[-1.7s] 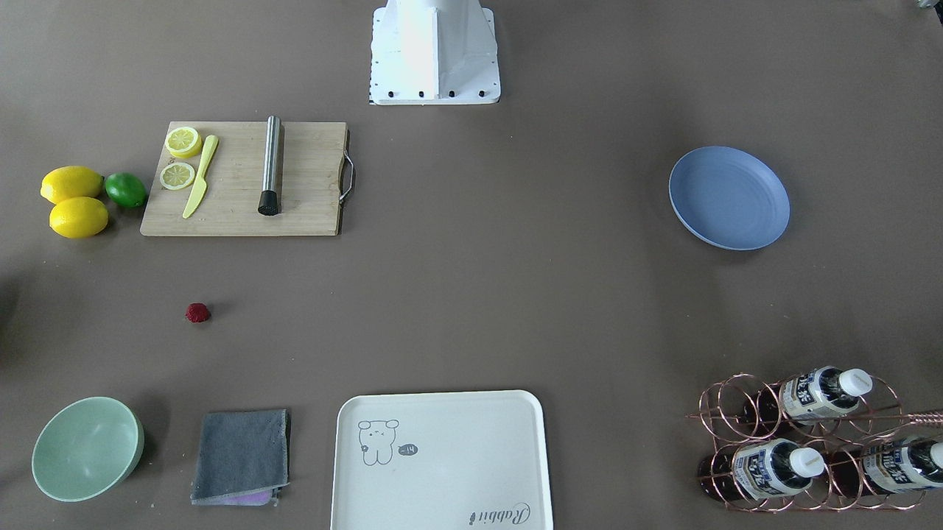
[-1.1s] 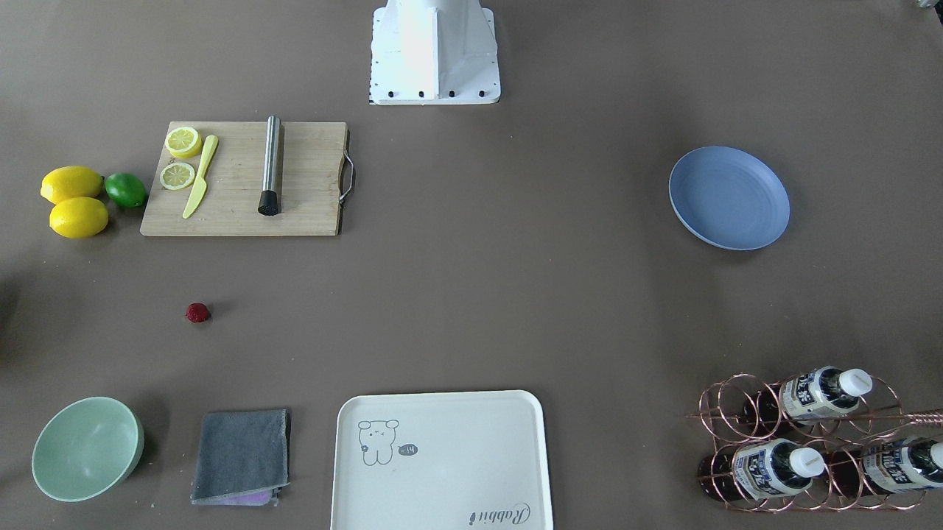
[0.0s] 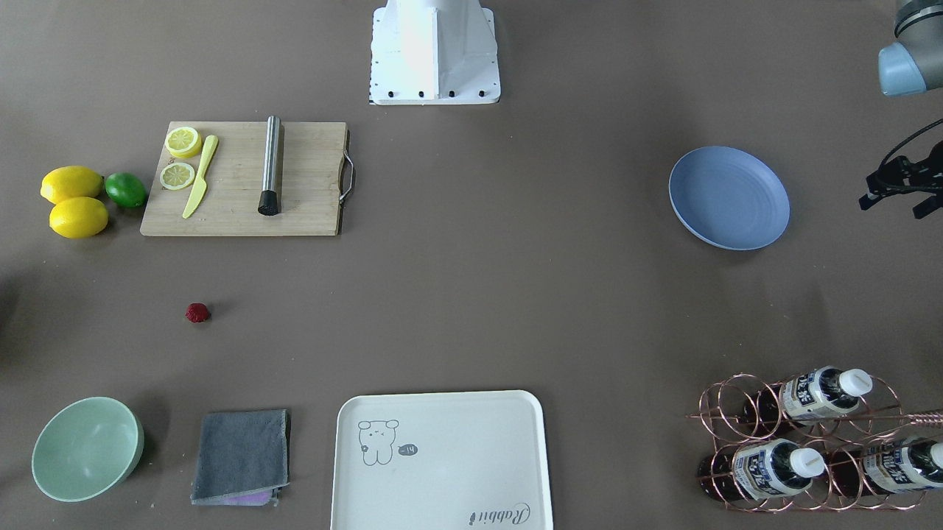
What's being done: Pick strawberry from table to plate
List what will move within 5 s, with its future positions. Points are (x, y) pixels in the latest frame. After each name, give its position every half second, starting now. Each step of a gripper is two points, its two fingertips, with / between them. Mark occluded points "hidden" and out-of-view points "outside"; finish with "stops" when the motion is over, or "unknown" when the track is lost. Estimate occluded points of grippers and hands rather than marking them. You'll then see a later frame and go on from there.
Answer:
blue plate: (729, 197) (729, 197) (729, 197) (729, 197) (690, 206) (632, 218) (575, 230) (497, 233) (429, 232) stops
robot's left gripper: (881, 215)/(834, 206) (834, 214)/(792, 205) (813, 215)/(775, 206) (800, 216)/(769, 208) (781, 216)/(773, 213) (748, 219)/(746, 219) (626, 235)/(625, 235) (503, 227)/(502, 226) (484, 233)/(482, 233) (482, 237)/(479, 237) (495, 232)/(462, 229)
robot's right gripper: outside outside outside outside outside outside outside outside (32, 281)/outside (152, 302)/(89, 318) (202, 323)/(148, 337)

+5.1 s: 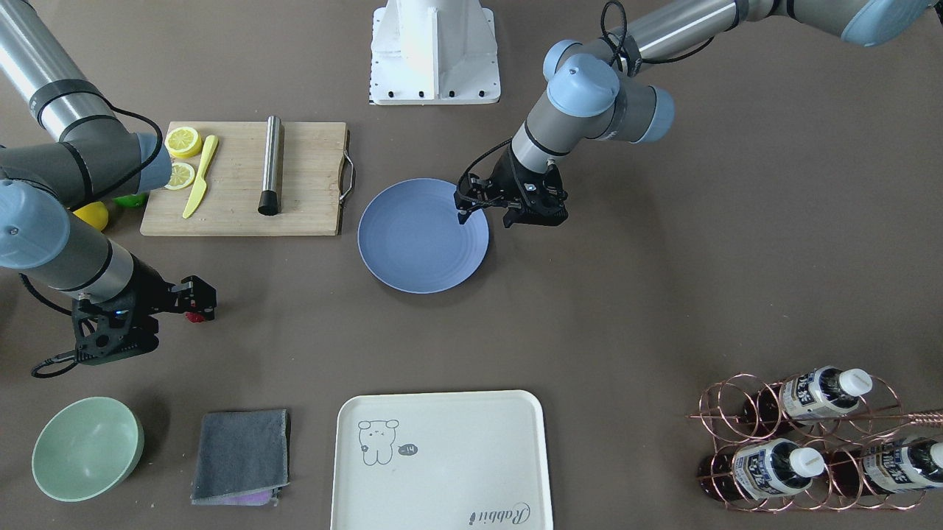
red strawberry: (197, 312) (199, 312) (201, 311) (239, 302) (337, 261) (402, 235) (427, 229) stops
robot's left gripper: (500, 229)/(458, 225) (515, 227)/(469, 223) (519, 228)/(474, 224) (540, 234)/(494, 232) (606, 260)/(561, 256) (631, 266)/(586, 263) (634, 265)/(589, 262) (663, 270)/(616, 268) (794, 263)/(740, 256) outside/(897, 224) outside
robot's right gripper: (204, 323)/(151, 336) (205, 320)/(160, 331) (204, 319)/(173, 327) (243, 309)/(224, 314) (371, 255)/(353, 259) (421, 230)/(404, 233) (430, 235)/(406, 237) (409, 247)/(358, 252) (241, 282)/(179, 294) (25, 296)/outside outside

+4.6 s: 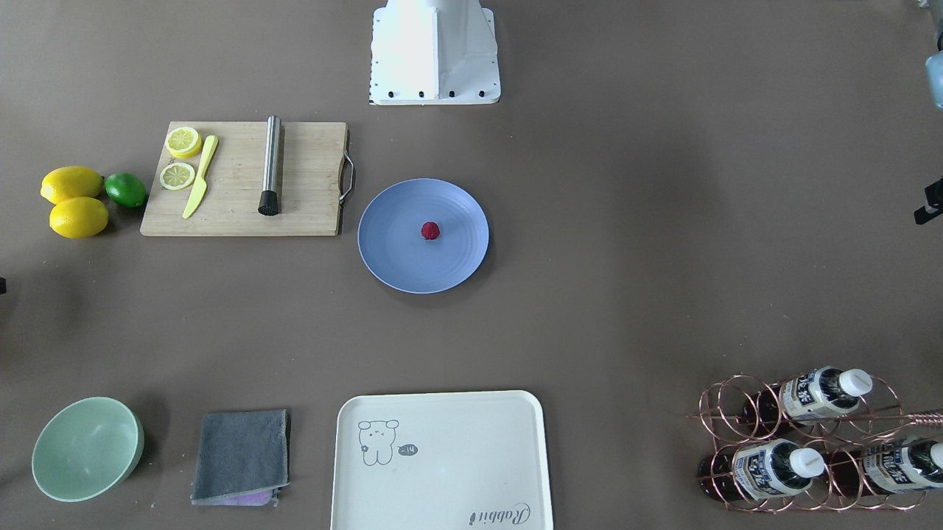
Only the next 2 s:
robot's left gripper: outside/(913, 220) outside outside stops

